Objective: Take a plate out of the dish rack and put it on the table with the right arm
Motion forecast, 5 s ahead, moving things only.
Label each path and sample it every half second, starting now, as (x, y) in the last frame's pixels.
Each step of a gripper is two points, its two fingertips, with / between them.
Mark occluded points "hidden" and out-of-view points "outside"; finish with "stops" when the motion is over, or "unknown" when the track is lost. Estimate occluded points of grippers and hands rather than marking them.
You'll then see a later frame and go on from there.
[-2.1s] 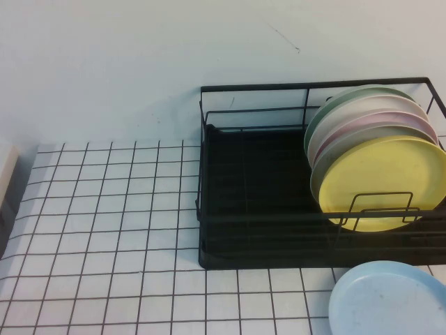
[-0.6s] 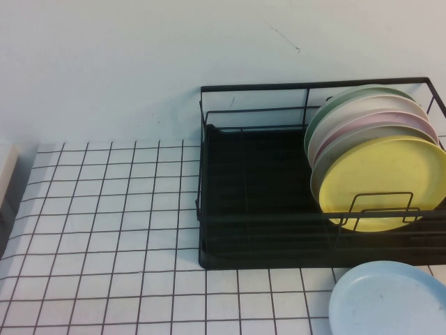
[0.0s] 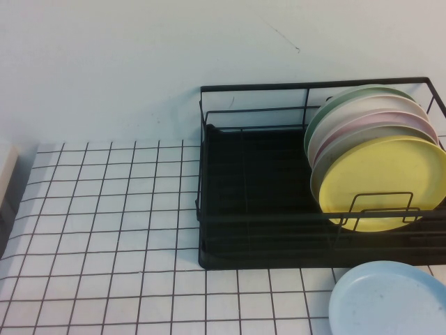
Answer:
yellow plate: (384, 184) (384, 184) (384, 184) (384, 184) (384, 184) (384, 184) (380, 184) (374, 184) (390, 149) (397, 264) (395, 285)
right gripper: outside outside outside outside (438, 175)/(445, 180) (438, 166)/(445, 172) (434, 169)/(443, 176) (432, 165)/(439, 171) outside outside outside

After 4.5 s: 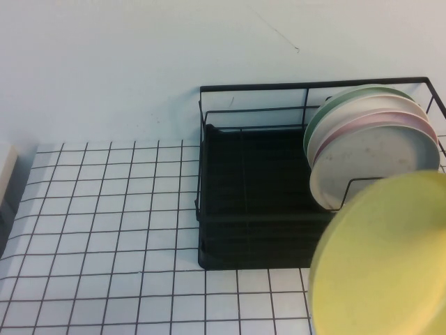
yellow plate: (397, 264) (395, 285) (393, 306) (392, 314) (392, 314) (392, 312) (392, 307) (392, 303) stops
right gripper: outside outside outside outside (428, 333)/(436, 334) outside outside (392, 316)/(418, 332) (374, 269)/(431, 322) (392, 244)/(445, 286) (420, 218)/(445, 244)

